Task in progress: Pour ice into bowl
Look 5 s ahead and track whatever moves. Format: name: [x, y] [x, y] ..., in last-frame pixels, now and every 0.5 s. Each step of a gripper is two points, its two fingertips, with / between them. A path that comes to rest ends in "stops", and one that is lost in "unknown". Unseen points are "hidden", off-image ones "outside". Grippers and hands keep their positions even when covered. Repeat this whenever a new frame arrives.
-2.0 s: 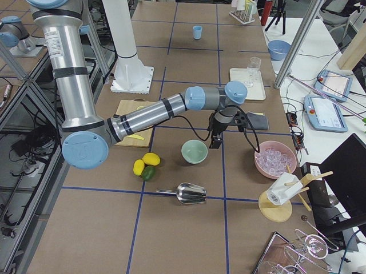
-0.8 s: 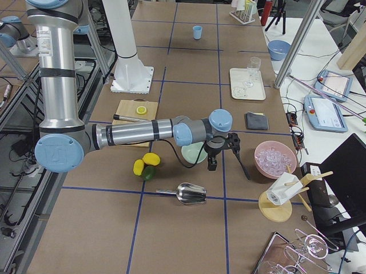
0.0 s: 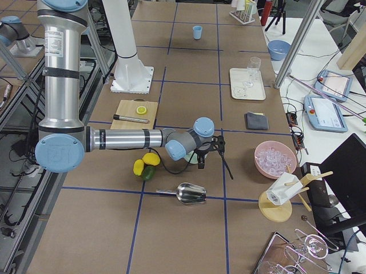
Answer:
pale green bowl: [194, 152] [200, 142] [206, 132] [208, 100] [205, 82] [200, 76] [195, 70] [195, 70] [195, 70] hidden hidden
robot's left gripper: outside outside outside outside outside/[208, 0] outside/[210, 3] [212, 8]/[208, 12] [206, 14]/[204, 19] [199, 16]/[198, 21] [196, 19]/[194, 24] [193, 23]/[191, 29]
robot's right gripper: [199, 149]/[200, 165] [197, 155]/[197, 167] [201, 147]/[201, 148] [208, 107]/[208, 108] [200, 76]/[200, 77] [195, 72]/[195, 73] [193, 73]/[191, 76] [206, 64]/[200, 74] [221, 70]/[216, 81] [223, 75]/[218, 86] [223, 77]/[219, 89]

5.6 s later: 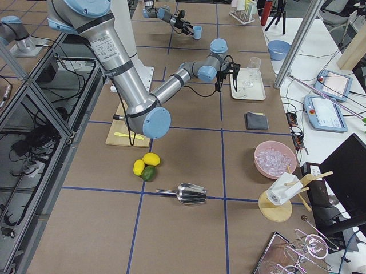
light blue cup: [197, 33] [198, 33] [198, 33] [198, 33] [198, 33] [198, 33] [200, 33] [200, 36] [199, 40] [195, 49] [191, 57]
robot's left gripper: [194, 27]/[193, 33] [196, 30]/[196, 36] [198, 29]/[198, 35] [199, 29]/[199, 35] [199, 30]/[199, 36] [199, 31]/[199, 37] [202, 32]/[200, 36] [205, 34]/[201, 40] [205, 38]/[201, 46] [198, 48]/[195, 56] [198, 53]/[195, 59]

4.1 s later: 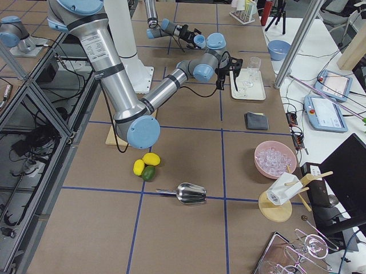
light blue cup: [199, 41] [194, 50] [191, 57] [192, 55] [194, 53] [194, 49] [195, 45] [197, 38] [200, 29] stops
robot's left gripper: [204, 39]/[201, 47] [198, 50]/[194, 58] [198, 52]/[195, 58] [199, 49]/[197, 53] [199, 48]/[198, 51] [199, 48]/[198, 51] [200, 43]/[198, 49] [204, 29]/[201, 36] [204, 27]/[200, 33] stops

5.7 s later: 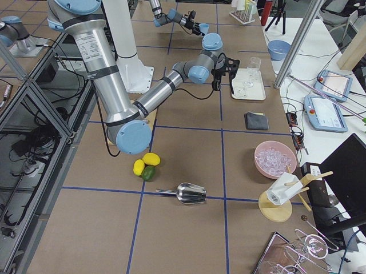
robot's left gripper: [205, 30]/[204, 34] [204, 30]/[204, 34] [204, 30]/[203, 34] [204, 30]/[203, 34] [204, 30]/[203, 35] [201, 30]/[200, 36] [195, 28]/[192, 34] [189, 25]/[184, 30] [198, 15]/[192, 20] [215, 8]/[212, 14] [222, 3]/[221, 8]
robot's right gripper: [223, 76]/[218, 89] [223, 76]/[218, 90] [223, 76]/[218, 90] [223, 76]/[218, 90] [223, 76]/[218, 90] [223, 76]/[218, 90] [223, 76]/[218, 90] [223, 77]/[218, 91] [220, 76]/[216, 90] [206, 70]/[202, 81] [195, 70]/[190, 80]

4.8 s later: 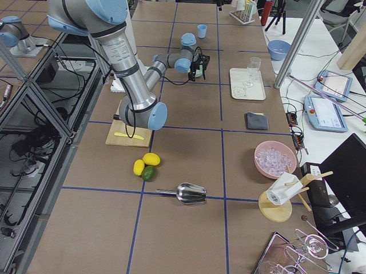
pale green bowl: [195, 70] [195, 70] [195, 70] [196, 72] [197, 91] [198, 110] [199, 128] [198, 135] [197, 140] hidden hidden
robot's left gripper: [221, 4]/[219, 10] [222, 3]/[221, 7] [222, 2]/[221, 7] [220, 3]/[217, 8] [214, 3]/[213, 7] outside/[211, 1] stops
robot's right gripper: [198, 70]/[194, 80] [194, 70]/[190, 80] [193, 74]/[192, 77] [193, 78]/[193, 78] [198, 99]/[197, 100] [198, 124]/[198, 124] [199, 142]/[199, 143] [197, 148]/[197, 148] [198, 144]/[198, 152] [208, 140]/[206, 156] [215, 154]/[214, 172]

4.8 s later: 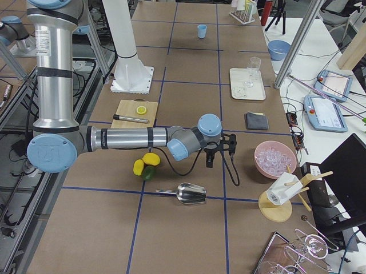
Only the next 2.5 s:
robot's right gripper: [212, 146]/[211, 163] [213, 162]/[214, 181] [211, 163]/[213, 183] [209, 165]/[211, 185] [211, 168]/[214, 188] [215, 166]/[218, 186]

